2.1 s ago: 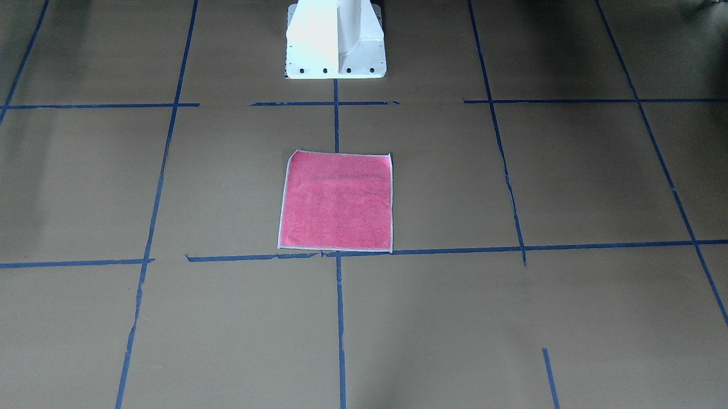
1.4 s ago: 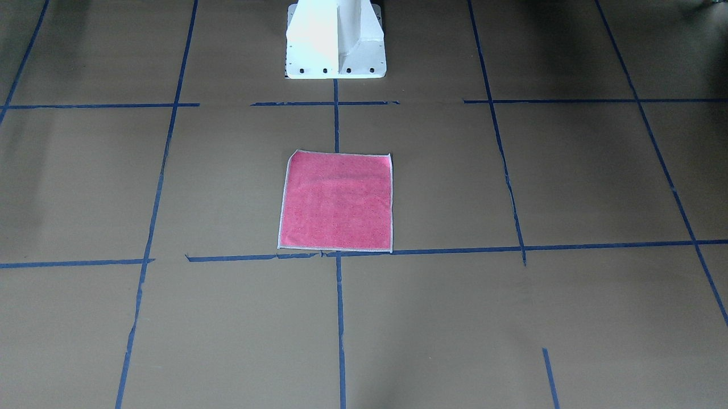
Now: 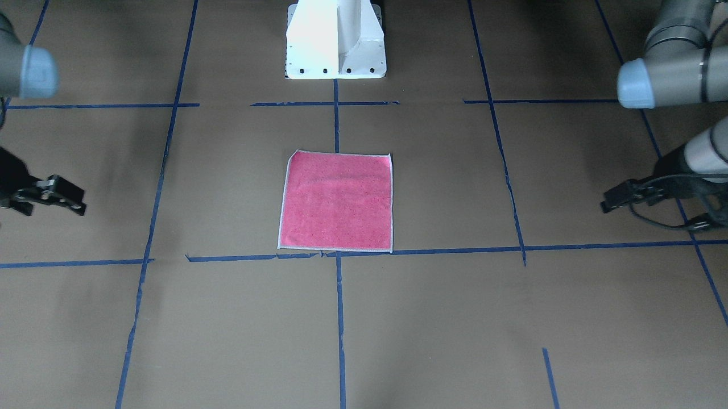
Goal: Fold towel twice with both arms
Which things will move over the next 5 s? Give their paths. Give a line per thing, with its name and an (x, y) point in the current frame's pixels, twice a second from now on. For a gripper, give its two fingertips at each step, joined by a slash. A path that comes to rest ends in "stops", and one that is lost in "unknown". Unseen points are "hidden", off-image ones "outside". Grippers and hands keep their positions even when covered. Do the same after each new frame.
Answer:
robot's left gripper: (652, 203)/(611, 209) (532, 194)/(493, 205) (455, 165)/(420, 181) (419, 146)/(387, 164) (407, 141)/(376, 158) (407, 143)/(377, 160) (407, 143)/(377, 161) (408, 144)/(377, 161) (408, 151)/(378, 168) (403, 154)/(378, 167) (397, 153)/(377, 164)
robot's right gripper: (82, 210)/(33, 210) (197, 175)/(154, 170) (275, 146)/(237, 138) (298, 145)/(262, 135) (302, 158)/(267, 147) (305, 170)/(271, 159) (307, 167)/(274, 154) stops

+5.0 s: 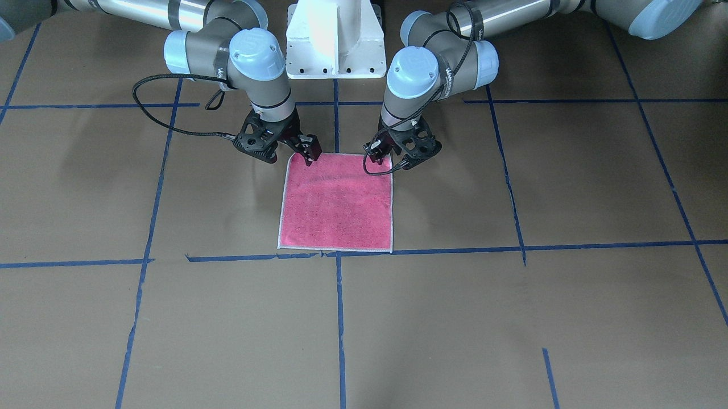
robot's left gripper: (396, 153)/(377, 163) (389, 157)/(382, 160) (386, 158)/(384, 159) (384, 157)/(384, 157) (384, 157)/(384, 157) (384, 157)/(384, 158) (384, 157)/(384, 158) (384, 158)/(384, 158) (384, 158)/(384, 158) (383, 161)/(383, 161) (382, 167)/(382, 167)
robot's right gripper: (309, 163)/(277, 150) (310, 163)/(277, 149) (310, 163)/(278, 149) (310, 163)/(277, 149) (304, 161)/(273, 147) (306, 157)/(278, 145) (303, 156)/(284, 147) (295, 153)/(293, 152) (294, 152)/(294, 152) (293, 155)/(293, 155) (291, 162)/(291, 161)

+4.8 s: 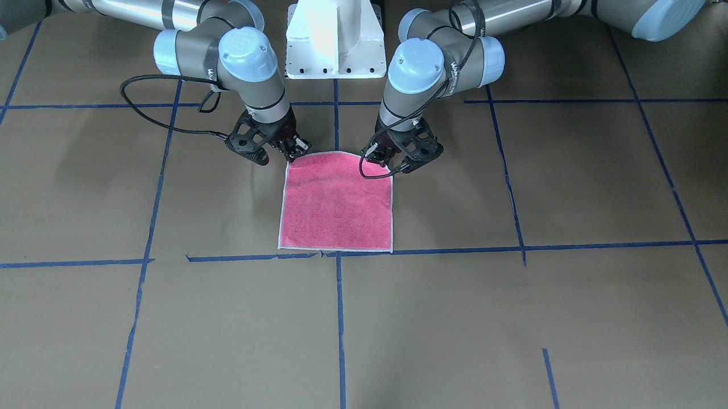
pink and grey towel: (337, 202) (337, 204) (337, 202) (337, 199) (337, 198) (337, 195) (337, 198) (336, 205) (336, 212) (336, 218) (336, 220)
robot's left gripper: (382, 165)/(382, 165) (382, 170)/(382, 170) (380, 165)/(380, 165) (383, 156)/(383, 157) (383, 153)/(382, 153) (381, 148)/(381, 148) (382, 153)/(382, 153) (383, 168)/(383, 168) (383, 185)/(383, 185) (385, 201)/(385, 201) (383, 219)/(383, 219)
robot's right gripper: (292, 159)/(292, 159) (291, 166)/(291, 166) (296, 155)/(296, 155) (295, 144)/(295, 144) (295, 141)/(295, 141) (296, 138)/(296, 137) (288, 150)/(288, 150) (283, 167)/(283, 166) (286, 180)/(286, 180) (284, 196)/(284, 196) (282, 207)/(282, 206)

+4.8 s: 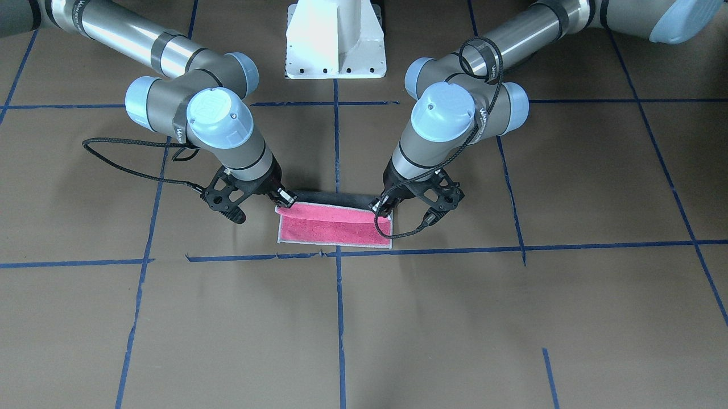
robot's left gripper: (383, 215)/(383, 215) (386, 224)/(386, 224) (386, 229)/(385, 230) (385, 233)/(385, 233) (396, 227)/(377, 243) (419, 220)/(390, 240) (420, 206)/(388, 220) (403, 201)/(372, 213) (400, 205)/(371, 216) (398, 207)/(374, 217) (395, 209)/(377, 216)
robot's right gripper: (281, 203)/(281, 203) (282, 214)/(282, 214) (280, 219)/(279, 219) (279, 222)/(276, 220) (283, 233)/(259, 218) (275, 238)/(242, 218) (252, 237)/(218, 219) (247, 236)/(212, 220) (217, 240)/(182, 224) (165, 240)/(127, 227) (153, 240)/(115, 227)

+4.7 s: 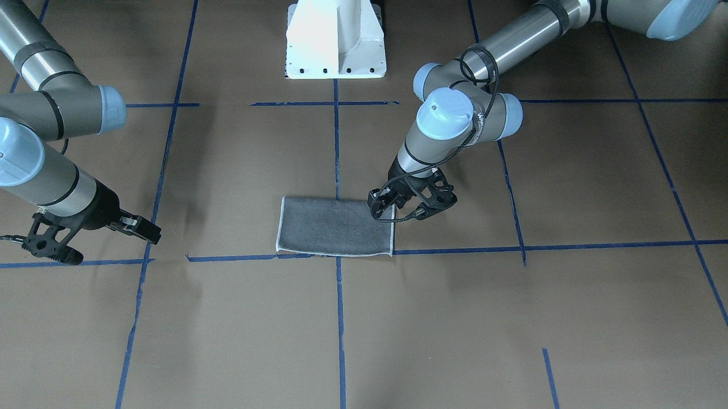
pink and grey towel: (336, 226) (336, 226) (336, 226) (332, 226) (326, 226) (321, 226) (315, 226) (311, 227) (307, 227) stops
robot's left gripper: (397, 208)/(375, 217) (394, 209)/(377, 216) (389, 211)/(381, 214) (378, 210)/(378, 210) (357, 202)/(356, 202) (343, 203)/(342, 203) (312, 206)/(311, 206) (294, 210)/(293, 210) (283, 215)/(282, 215) (281, 213)/(266, 211) (301, 202)/(258, 193)
robot's right gripper: (157, 239)/(119, 227) (152, 240)/(114, 228) (152, 241)/(114, 228) (150, 241)/(112, 228) (148, 242)/(110, 229) (142, 243)/(105, 229) (135, 243)/(98, 229) (129, 242)/(92, 228) (126, 243)/(89, 229) stops

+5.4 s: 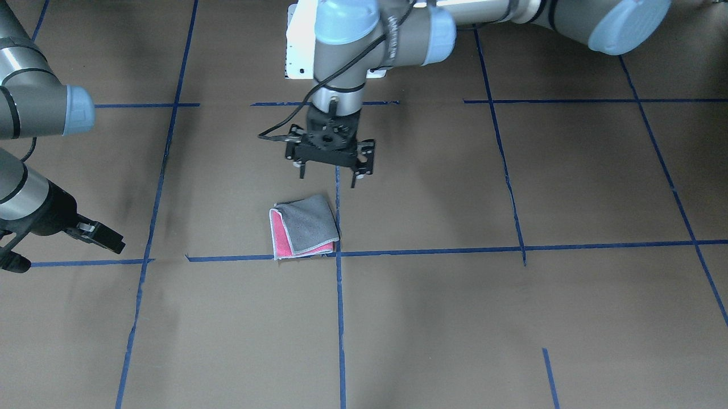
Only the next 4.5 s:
robot's left gripper: (352, 187)/(306, 178) (470, 178)/(421, 170) (623, 188)/(570, 180) outside/(692, 180) outside outside outside stops
robot's right gripper: (119, 249)/(81, 235) (71, 254)/(25, 245) outside outside outside outside outside stops

